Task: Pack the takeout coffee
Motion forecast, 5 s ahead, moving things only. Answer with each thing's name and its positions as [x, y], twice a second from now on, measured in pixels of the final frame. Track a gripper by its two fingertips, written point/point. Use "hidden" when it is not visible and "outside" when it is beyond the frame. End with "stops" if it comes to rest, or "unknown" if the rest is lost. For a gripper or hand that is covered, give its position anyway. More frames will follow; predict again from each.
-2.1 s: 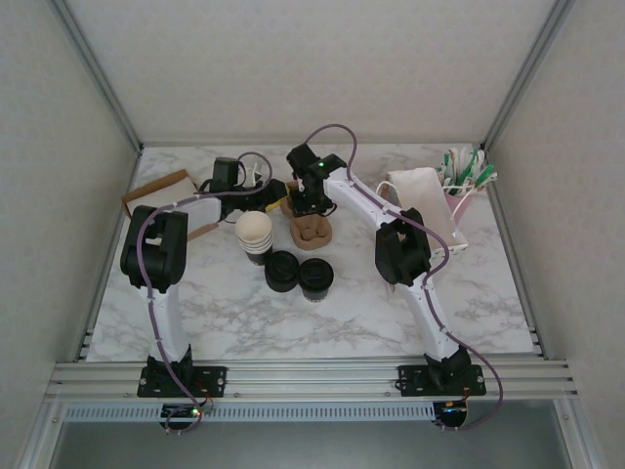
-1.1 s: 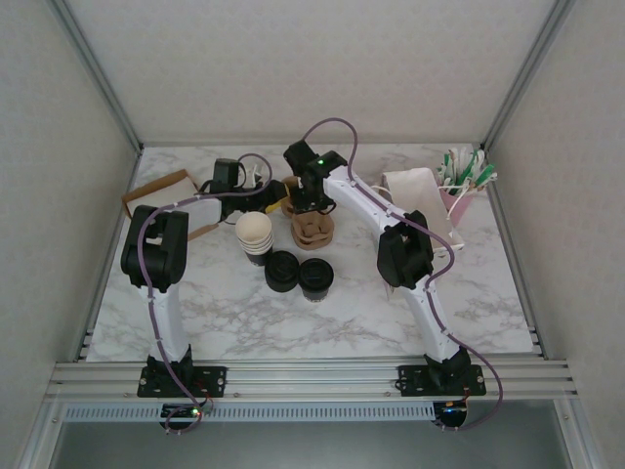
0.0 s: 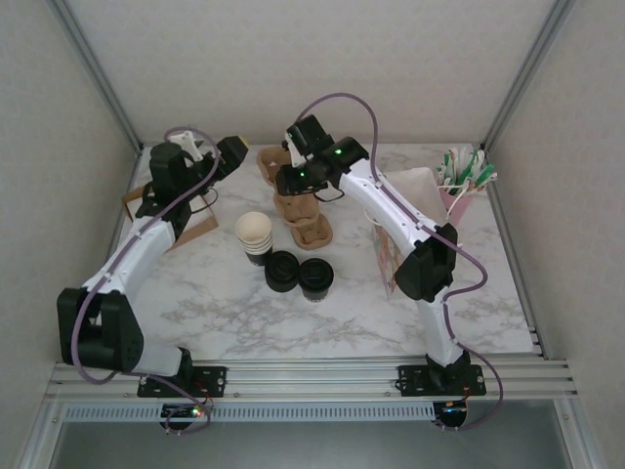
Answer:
brown pulp cup carrier: [289, 187] [309, 175] [329, 163] [421, 178] [419, 183] [415, 186] [417, 191] [419, 195] [418, 200] [417, 204] [418, 207]
robot's left gripper: [226, 158]/[244, 143] [197, 155]/[217, 139] [258, 165]/[279, 156] [326, 185]/[343, 186] [363, 203]/[373, 203] [370, 203]/[370, 203] stops
robot's right gripper: [283, 188]/[294, 186] [269, 171]/[281, 169] [322, 167]/[336, 165] [411, 178]/[428, 178] [411, 182]/[427, 183] [405, 186]/[420, 187] [409, 191]/[423, 193] [410, 196]/[424, 198] [407, 203]/[420, 205] [411, 208]/[424, 209] [412, 212]/[425, 213]

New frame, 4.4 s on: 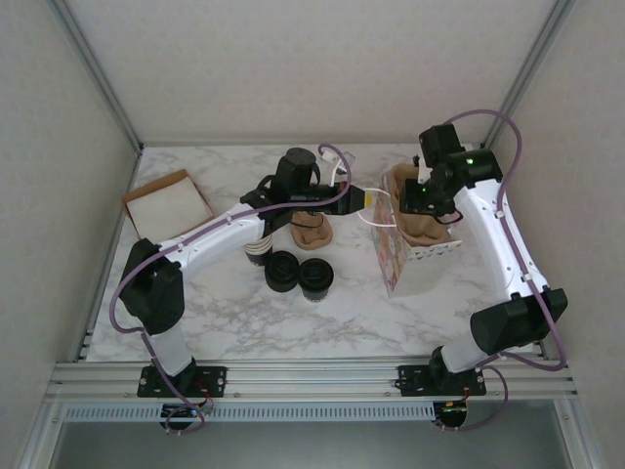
brown pulp cup carrier: [417, 203] [418, 207] [419, 210] [421, 214] [422, 216] [419, 215] [414, 216] [400, 212] [394, 214] [391, 219] [387, 221]
white paper bag with handles: [417, 233] [417, 233] [416, 233] [417, 234] [419, 234] [416, 234] [413, 234] [398, 228] [392, 225] [391, 224] [388, 220]
robot's left gripper: [370, 201]/[370, 201] [371, 199]/[371, 199] [371, 201]/[371, 201] [372, 199]/[372, 199] [372, 199]/[372, 199] [371, 198]/[371, 198] [363, 199]/[363, 199] [349, 191]/[349, 191] [341, 191]/[341, 191] [339, 190]/[339, 190] [336, 187]/[336, 187]
robot's right gripper: [408, 208]/[421, 209] [414, 209]/[427, 210] [412, 215]/[425, 216] [412, 218]/[425, 217] [414, 217]/[428, 216] [409, 216]/[422, 215] [407, 221]/[420, 221] [393, 215]/[406, 215] [382, 221]/[394, 220] [381, 230]/[393, 229] [379, 230]/[391, 230]

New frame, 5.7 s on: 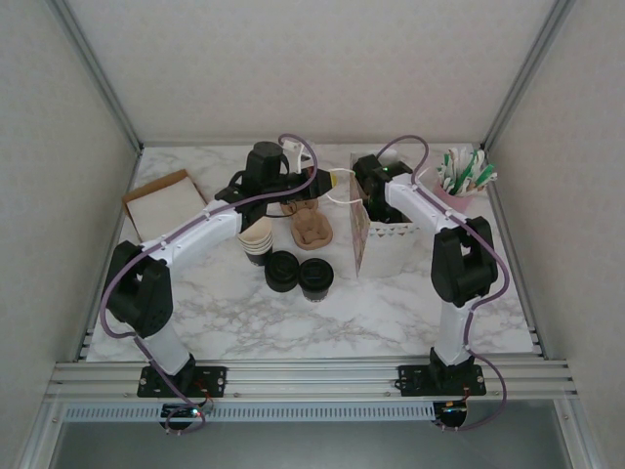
robot's left gripper: [334, 180]/[335, 180] [334, 179]/[334, 179] [335, 176]/[335, 176] [335, 171]/[337, 170] [332, 170]/[339, 168] [328, 167]/[342, 164] [316, 150]/[337, 148] [292, 162]/[313, 163] [263, 190]/[284, 193] [255, 212]/[277, 211] [253, 212]/[278, 209]
robot's right gripper: [373, 232]/[385, 231] [370, 235]/[385, 234] [369, 236]/[388, 235] [367, 226]/[390, 225] [367, 207]/[396, 208] [371, 189]/[402, 191] [369, 172]/[407, 175] [377, 185]/[414, 187] [390, 222]/[426, 224] [392, 249]/[427, 251] [369, 258]/[401, 258]

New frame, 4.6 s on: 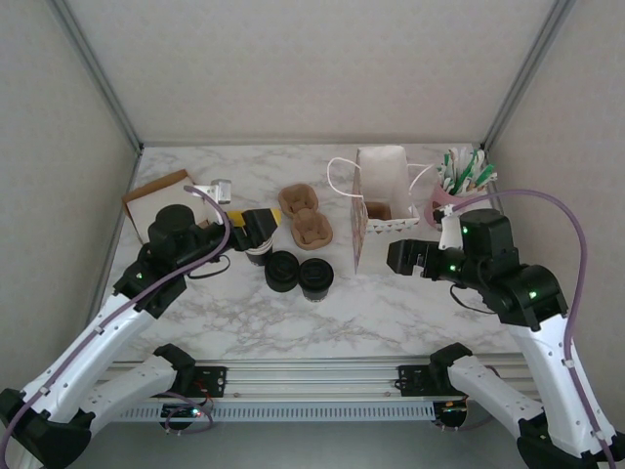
robot's left gripper: [254, 212]/[276, 210] [252, 213]/[277, 209] [244, 212]/[271, 204] [238, 208]/[261, 198] [238, 212]/[261, 201] stops
robot's right gripper: [390, 251]/[424, 254] [360, 259]/[392, 257] [317, 262]/[352, 247] [303, 265]/[332, 247] [304, 280]/[329, 259] stops

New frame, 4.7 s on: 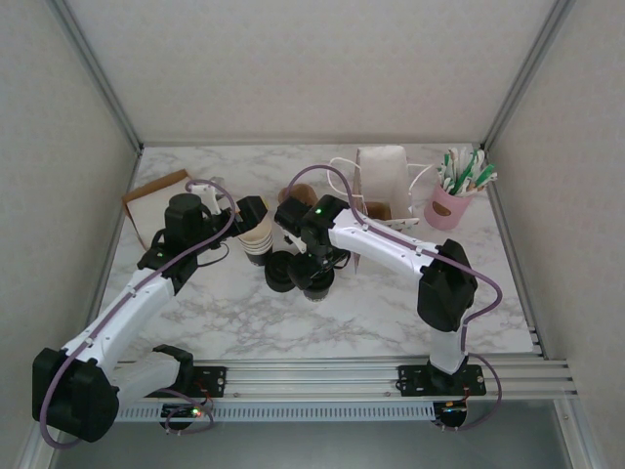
black lidded coffee cup: [316, 279] [317, 279] [317, 279] [317, 279] [320, 274] [321, 249] [333, 210] [369, 183] [387, 172] [381, 174] [383, 182]
robot's left gripper: [242, 213]/[264, 202] [242, 213]/[264, 202] [242, 213]/[264, 202] [241, 211]/[263, 201] [239, 204]/[261, 194] [237, 184]/[259, 175] [251, 164]/[272, 154] [294, 160]/[311, 155] [321, 170]/[330, 168] [332, 174]/[333, 174] [333, 179]/[333, 179]
robot's right gripper: [306, 281]/[330, 263] [306, 280]/[329, 264] [306, 281]/[329, 264] [307, 282]/[329, 265] [310, 279]/[331, 264] [313, 255]/[338, 240] [334, 218]/[362, 205] [368, 190]/[400, 180] [386, 180]/[419, 175] [372, 174]/[403, 170] [374, 183]/[404, 180]

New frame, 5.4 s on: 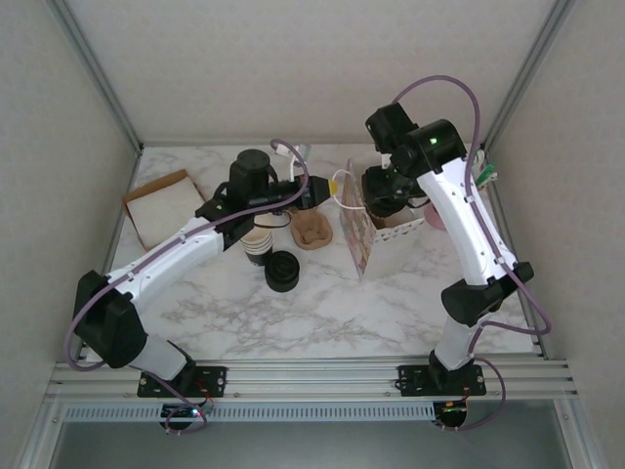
white paper bag with handles: [381, 216] [376, 221] [372, 227] stops
black lidded coffee cup: [384, 196] [380, 206] [376, 216] [374, 220] [375, 221] [375, 223] [374, 226] [373, 229] stops
robot's left gripper: [336, 187]/[336, 187] [335, 196]/[335, 196] [326, 194]/[326, 194] [311, 185]/[318, 184] [292, 164]/[302, 161] [303, 182]/[313, 179] [305, 183]/[314, 182] [311, 188]/[321, 187] [312, 189]/[321, 188] [311, 190]/[322, 189] [303, 186]/[324, 182]
robot's right gripper: [376, 195]/[405, 191] [374, 209]/[402, 205] [365, 220]/[393, 214] [365, 224]/[392, 218] [365, 228]/[392, 223] [368, 228]/[395, 222] [366, 230]/[392, 224] [365, 234]/[391, 229] [365, 240]/[391, 234] stops

